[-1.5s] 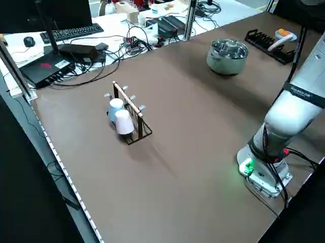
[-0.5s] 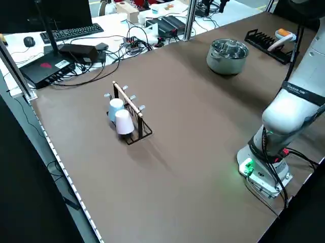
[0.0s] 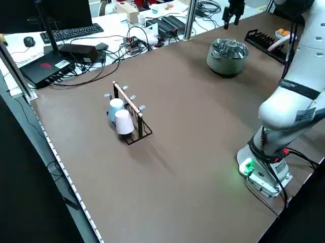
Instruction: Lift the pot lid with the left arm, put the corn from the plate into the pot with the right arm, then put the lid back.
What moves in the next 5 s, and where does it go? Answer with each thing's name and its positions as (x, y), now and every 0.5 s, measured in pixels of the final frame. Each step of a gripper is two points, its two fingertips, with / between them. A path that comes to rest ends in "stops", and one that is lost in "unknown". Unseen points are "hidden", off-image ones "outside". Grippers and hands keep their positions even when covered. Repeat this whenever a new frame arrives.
glass pot lid: (230, 49) (230, 49) (230, 49) (230, 49) (229, 47) (227, 42) (224, 37) (207, 38) (191, 38) (184, 42) (181, 47)
orange-yellow corn cob: (284, 33) (284, 33) (284, 33) (284, 33) (283, 32) hidden hidden hidden (256, 33) (248, 40) (236, 49)
left gripper: (225, 29)/(236, 25) (227, 35)/(235, 32) (229, 41)/(234, 38) (230, 45)/(233, 43) (230, 43)/(233, 41) (228, 38)/(231, 36) (224, 33)/(227, 32) (206, 34)/(210, 33) (189, 34)/(194, 34) (181, 37)/(187, 37) (178, 41)/(184, 41)
right gripper: outside outside outside (280, 34)/(286, 31) (279, 31)/(285, 28) (279, 21)/(284, 17) (277, 13)/(282, 10) (266, 23)/(272, 19) (255, 33)/(261, 28) (243, 42)/(249, 38) (232, 51)/(238, 47)

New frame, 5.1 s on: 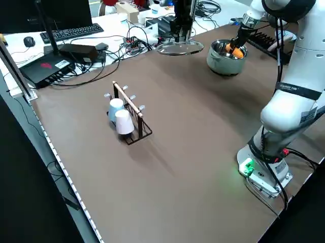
glass pot lid: (180, 48) (181, 48) (181, 48) (193, 44) (205, 39) (214, 41) (222, 44) (230, 46) stops
orange-yellow corn cob: (235, 51) (231, 53) (227, 55) stops
left gripper: (177, 42)/(184, 42) (177, 42)/(184, 42) (178, 43)/(185, 42) (191, 38)/(197, 38) (205, 34)/(210, 33) (214, 36)/(218, 35) (223, 39)/(226, 38) (232, 42)/(235, 40) stops
right gripper: (230, 53)/(236, 49) (227, 54)/(234, 52) (223, 55)/(232, 56) (227, 40)/(236, 41) (231, 26)/(241, 26) outside outside outside outside outside outside

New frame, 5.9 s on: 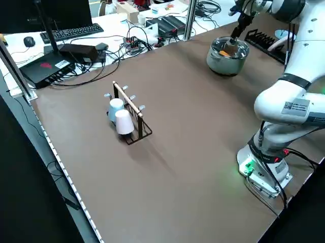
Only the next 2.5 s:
left gripper: (231, 43)/(236, 40) (221, 32)/(228, 28) (213, 23)/(222, 19) (208, 18)/(220, 15) (204, 13)/(218, 10) (201, 11)/(217, 8)

